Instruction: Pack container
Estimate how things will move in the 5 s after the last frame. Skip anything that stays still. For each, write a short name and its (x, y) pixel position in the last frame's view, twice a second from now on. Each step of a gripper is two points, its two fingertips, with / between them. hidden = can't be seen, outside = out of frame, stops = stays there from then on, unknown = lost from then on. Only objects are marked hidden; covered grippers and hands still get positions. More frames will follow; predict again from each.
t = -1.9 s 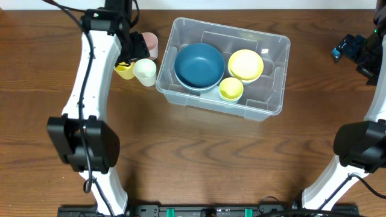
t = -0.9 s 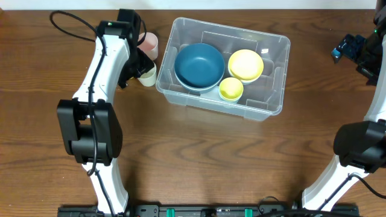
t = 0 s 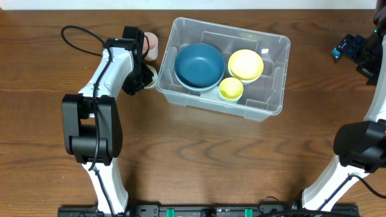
pale green cup: (147, 77) (141, 75) (135, 74) (149, 70) (227, 71) (232, 83) (229, 84) stops
robot's left gripper: (136, 91)/(143, 86) (140, 86)/(140, 86) (130, 86)/(131, 85) (140, 65)/(140, 64) (222, 72)/(223, 72) (220, 80)/(221, 80) (216, 81)/(217, 81) (212, 82)/(220, 83) (172, 56)/(197, 55) (79, 68)/(104, 53) (89, 74)/(112, 61)

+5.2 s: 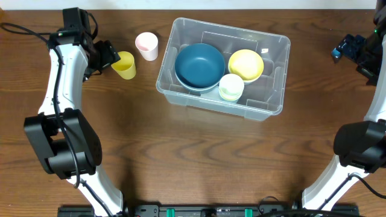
yellow cup: (124, 65) (124, 65) (125, 67) (125, 70) (131, 52) (169, 36) (241, 71) (257, 81) (258, 84) (260, 89) (262, 94)
robot's left gripper: (92, 72)/(114, 59) (104, 79)/(120, 70) (107, 78)/(120, 71) (118, 78)/(118, 77) (111, 69)/(111, 68) (201, 35)/(202, 35) (245, 68)/(246, 68) (250, 71)/(250, 71) (250, 76)/(251, 76) (248, 83)/(248, 83) (254, 89)/(254, 89)

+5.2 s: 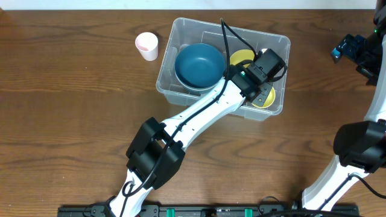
yellow cup: (262, 96) (264, 98) (264, 100) (263, 103) stops
robot's left gripper: (253, 89)/(254, 89) (257, 91)/(257, 91) (256, 92)/(257, 92) (253, 96)/(255, 97) (254, 94)/(257, 96) (263, 75)/(270, 79) (140, 17)/(164, 17) (105, 36)/(122, 31) (122, 45)/(136, 40) (128, 55)/(141, 50) (130, 53)/(139, 49)

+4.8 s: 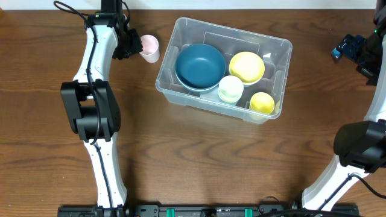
pink cup: (149, 48) (149, 48) (154, 49) (155, 49) (183, 34) (240, 62) (262, 83) (264, 88) (264, 93) (264, 98) (263, 103)
robot's left gripper: (130, 53)/(139, 49) (130, 52)/(140, 49) (145, 50)/(147, 49) (144, 49)/(145, 49) (140, 7)/(141, 7) (243, 63)/(244, 64) (252, 80)/(253, 81) (256, 80)/(256, 80) (253, 82)/(254, 83) (256, 88)/(258, 89) (249, 83)/(264, 92)

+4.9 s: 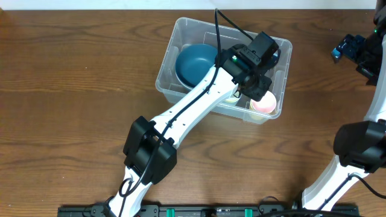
robot's left gripper: (251, 84)/(263, 91) (188, 49)/(223, 62) (71, 108)/(118, 107) (23, 209)/(67, 212) (31, 211)/(75, 214) (74, 140)/(117, 143) (100, 116)/(137, 124) (102, 116)/(137, 121) (108, 115)/(141, 119) (113, 120)/(143, 123) (113, 120)/(143, 123)

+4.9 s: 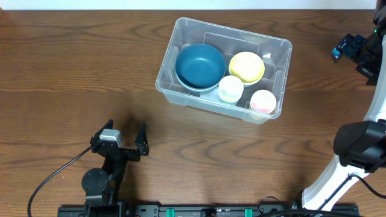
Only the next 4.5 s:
robot's right gripper: (337, 59)/(368, 79) (337, 59)/(368, 79) (339, 52)/(372, 73) (341, 117)/(383, 142) (376, 107)/outside (312, 90)/(349, 92) (311, 101)/(346, 106) (306, 105)/(340, 108) (290, 113)/(323, 116) (288, 117)/(321, 119)

